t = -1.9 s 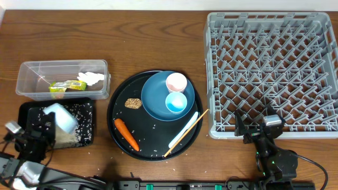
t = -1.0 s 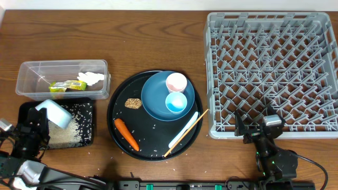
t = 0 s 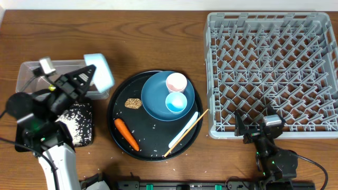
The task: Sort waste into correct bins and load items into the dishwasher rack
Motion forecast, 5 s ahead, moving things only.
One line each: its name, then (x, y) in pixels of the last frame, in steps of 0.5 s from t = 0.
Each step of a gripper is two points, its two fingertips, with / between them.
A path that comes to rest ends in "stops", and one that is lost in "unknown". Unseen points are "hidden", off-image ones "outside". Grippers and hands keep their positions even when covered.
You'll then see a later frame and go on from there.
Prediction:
light blue bowl: (100, 72) (127, 91) (147, 93) (153, 94) (156, 96) stops
light blue cup: (176, 102) (176, 102) (173, 104) (175, 106) (178, 110) (180, 111) stops
pink cup: (176, 83) (176, 83) (174, 84) (177, 87) (182, 90) (185, 92) stops
robot's left gripper: (93, 66)/(93, 66) (130, 84)/(130, 83) (157, 94)/(158, 94) (156, 91)/(165, 91) (135, 93)/(145, 91) (110, 117)/(130, 110) (112, 134)/(132, 124) (118, 134)/(131, 126) (121, 134)/(131, 127) (123, 133)/(128, 130) (123, 127)/(128, 124)

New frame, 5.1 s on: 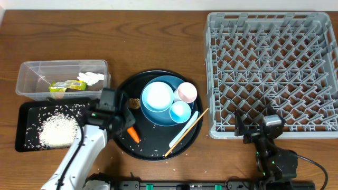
light blue bowl: (158, 97) (158, 97) (158, 97) (158, 97) (158, 97) (158, 97) (158, 97) (160, 99) (162, 101) stops
orange carrot: (128, 127) (89, 114) (57, 127) stops
light blue cup: (180, 111) (180, 111) (180, 111) (180, 111) (180, 111) (180, 111) (180, 111) (185, 111) (188, 111) stops
dark blue plate: (167, 101) (167, 101) (167, 101) (167, 101) (167, 101) (167, 101) (167, 101) (170, 102) (172, 103) stops
robot's left gripper: (123, 123)/(128, 120) (78, 112)/(81, 107) (44, 132)/(45, 126) (46, 135)/(48, 125) (46, 120)/(48, 106) (99, 92)/(109, 83) (120, 98)/(134, 93) (123, 105)/(138, 98) (125, 106)/(141, 98) (126, 108)/(140, 100) (128, 107)/(138, 101)

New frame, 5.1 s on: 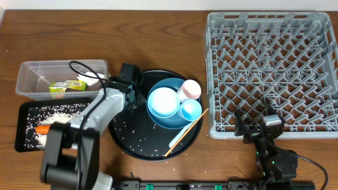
light blue cup: (190, 110) (190, 110) (190, 110) (190, 110) (190, 110) (190, 110) (190, 110) (190, 110) (190, 109) (182, 106) (175, 102)
robot's left gripper: (127, 106)/(138, 100) (106, 104)/(117, 96) (55, 127)/(63, 114) (57, 132)/(68, 114) (58, 115)/(68, 99) (132, 108)/(146, 104) (173, 113)/(188, 113) (175, 111)/(189, 111) (182, 109)/(183, 109) (170, 102)/(171, 101) (162, 103)/(162, 103)

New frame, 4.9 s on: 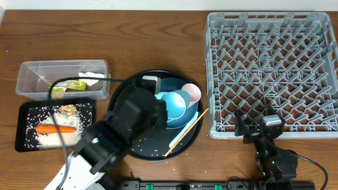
light blue cup: (175, 104) (178, 93) (165, 80) (166, 79) (171, 81) (177, 82) stops
robot's left gripper: (162, 102)/(162, 102) (167, 95)/(167, 95) (149, 76)/(150, 76) (153, 75)/(153, 76) (158, 77)/(158, 77) (167, 78)/(167, 78) stops
robot's right gripper: (237, 111)/(265, 105) (236, 111)/(265, 105) (222, 122)/(243, 106) (212, 127)/(216, 101) (208, 101)/(209, 84) (194, 103)/(193, 84) (189, 105)/(188, 82) (182, 100)/(182, 79) (184, 100)/(183, 77) (183, 99)/(182, 78) (180, 101)/(180, 80)

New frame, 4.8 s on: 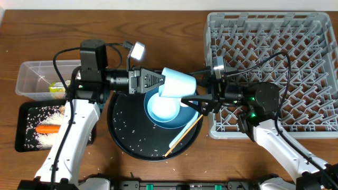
light blue cup: (177, 83) (177, 83) (177, 83) (184, 78) (202, 64) (219, 50) (244, 46) (252, 47) (246, 51) (240, 56) (241, 58)
robot's left gripper: (167, 79)/(167, 79) (167, 79)/(167, 79) (167, 79)/(167, 79) (166, 79)/(166, 79) (161, 78)/(161, 78) (148, 91)/(148, 91) (134, 94)/(135, 93) (123, 96)/(126, 95) (112, 99)/(135, 92) stops
robot's right gripper: (182, 99)/(182, 78) (179, 100)/(179, 80) (179, 97)/(179, 81) (180, 96)/(180, 81) (191, 88)/(190, 74) (218, 61)/(218, 55) (245, 50)/(252, 55) (250, 51)/(265, 52) (244, 47)/(259, 48) (237, 53)/(250, 55) (237, 56)/(250, 57)

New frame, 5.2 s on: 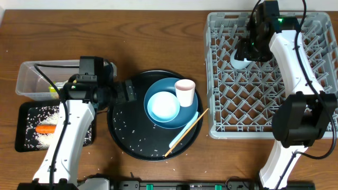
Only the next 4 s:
robot's right gripper: (238, 57)/(251, 58) (238, 59)/(251, 60) (238, 61)/(251, 62) (239, 63)/(252, 64) (240, 64)/(253, 64) (242, 61)/(255, 62) (241, 63)/(255, 63) (240, 59)/(254, 60) (241, 65)/(254, 65)

